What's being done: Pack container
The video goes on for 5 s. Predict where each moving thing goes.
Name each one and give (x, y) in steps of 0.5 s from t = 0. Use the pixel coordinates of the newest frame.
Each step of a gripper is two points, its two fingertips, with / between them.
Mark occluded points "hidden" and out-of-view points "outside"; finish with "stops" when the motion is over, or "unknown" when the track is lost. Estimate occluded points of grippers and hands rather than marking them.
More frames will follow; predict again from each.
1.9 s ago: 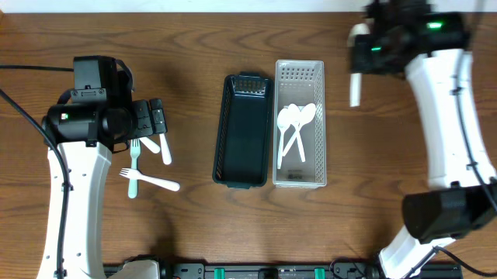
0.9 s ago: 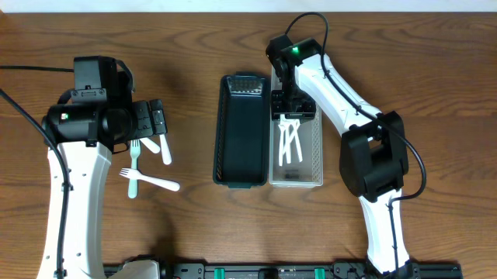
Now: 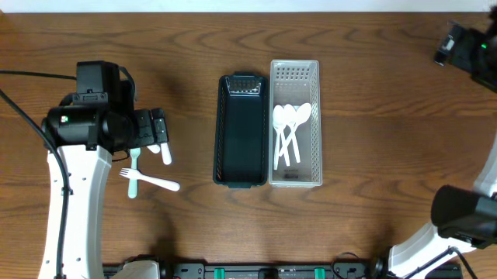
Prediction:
robot's left gripper: (119, 135)/(161, 127) (131, 106)/(168, 100) (139, 119)/(173, 113) (147, 133)/(180, 127) (150, 134)/(176, 129) (157, 130)/(169, 127) (160, 128)/(166, 127) (162, 128)/(165, 127) (163, 130)/(165, 129) (166, 132)/(168, 131) (165, 126)/(166, 126)
robot's right gripper: (444, 61)/(488, 84) (449, 91)/(491, 114) stops

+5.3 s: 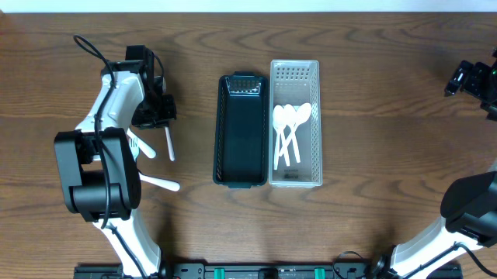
white plastic spoon: (168, 134) (161, 134) (157, 134) (157, 134) (156, 134) (156, 135) (167, 130) (200, 127) (231, 141) (228, 146) (227, 147)
robot's left gripper: (165, 125)/(166, 125) (165, 124)/(165, 123) (147, 121)/(172, 117) (136, 124)/(162, 114) (144, 132)/(162, 125) (151, 132)/(156, 130) (152, 134)/(154, 133) (217, 118)/(219, 119) (232, 136)/(235, 136) (219, 130)/(240, 136) (113, 109)/(154, 100)

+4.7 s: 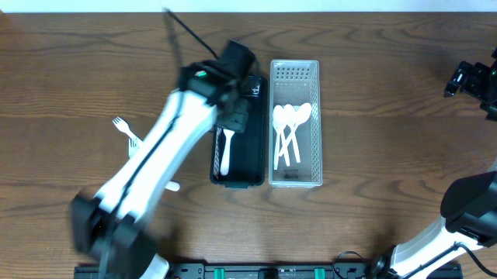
mint green plastic fork: (134, 168) (134, 168) (134, 168) (134, 168) (134, 168) (134, 168) (136, 165) (126, 155) (120, 120) (170, 101) (206, 115)
white plastic fork: (150, 180) (150, 180) (150, 180) (150, 180) (150, 180) (150, 180) (152, 178) (149, 177) (158, 169) (163, 169) hidden
robot's left gripper: (204, 110)/(233, 117) (88, 119)/(126, 106) (102, 157)/(137, 148) (117, 168)/(150, 161) (122, 163)/(143, 159) (130, 162)/(141, 159) (133, 160)/(139, 159) (124, 152)/(128, 152) (112, 113)/(116, 112) (175, 89)/(179, 90) (228, 106)/(231, 107)

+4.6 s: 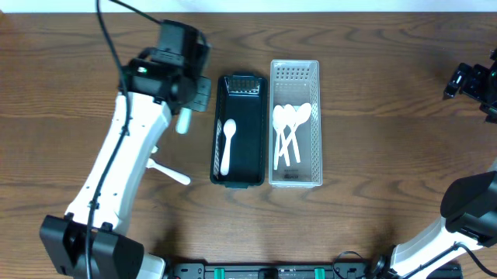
mint green plastic fork: (189, 98) (212, 121) (236, 143) stops
white plastic fork: (164, 170) hidden hidden (164, 170) (164, 170) (164, 170) (164, 170) (164, 170) (165, 168) (166, 166) (175, 148)
robot's left gripper: (192, 91)/(196, 92) (240, 114)/(243, 115) (233, 122)/(249, 128) (189, 83)/(229, 93) (126, 153)/(147, 120) (149, 180)/(167, 148) (155, 182)/(170, 154) (157, 177)/(168, 157) (161, 169)/(165, 163) (163, 167)/(165, 164) (162, 142)/(164, 140)

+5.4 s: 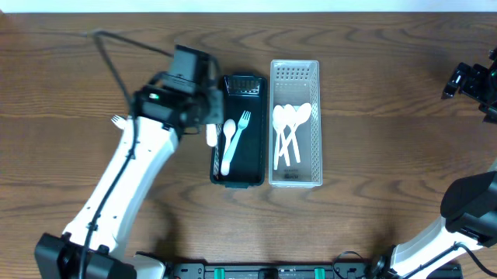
white plastic fork: (210, 112) (232, 143) (245, 150) stops
white plastic fork: (134, 134) (134, 134) (134, 134) (134, 134) (134, 134) (134, 134) (134, 134) (134, 134) (134, 134) (134, 136) (147, 135)
robot's left gripper: (209, 106)/(212, 106) (236, 129)/(238, 130) (222, 121)/(242, 130) (99, 90)/(130, 78) (107, 123)/(130, 106) (116, 130)/(135, 111) (111, 131)/(128, 111) (114, 136)/(132, 117) (120, 131)/(127, 123) (121, 130)/(126, 125) (126, 125)/(133, 120)

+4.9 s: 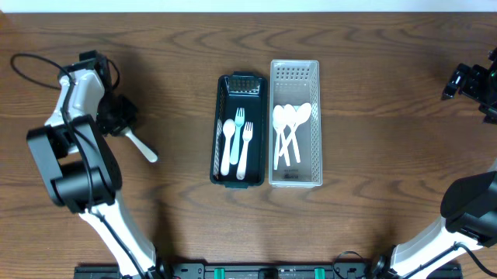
white plastic fork: (135, 140) (195, 116) (210, 125) (225, 134) (240, 143) stops
robot's left gripper: (124, 133)/(130, 128) (190, 101)/(198, 100) (233, 113)/(240, 113) (221, 125)/(247, 128) (145, 63)/(188, 57) (95, 76)/(136, 63) (91, 110)/(135, 93) (103, 152)/(142, 135) stops
robot's right gripper: (445, 97)/(487, 118) (445, 97)/(487, 118) (445, 97)/(487, 118) (444, 93)/(486, 113) (349, 30)/(391, 27) (340, 7)/outside (379, 50)/(432, 50) (371, 122)/(415, 126) (364, 157)/(406, 159) (374, 155)/(420, 158) (373, 160)/(420, 161)

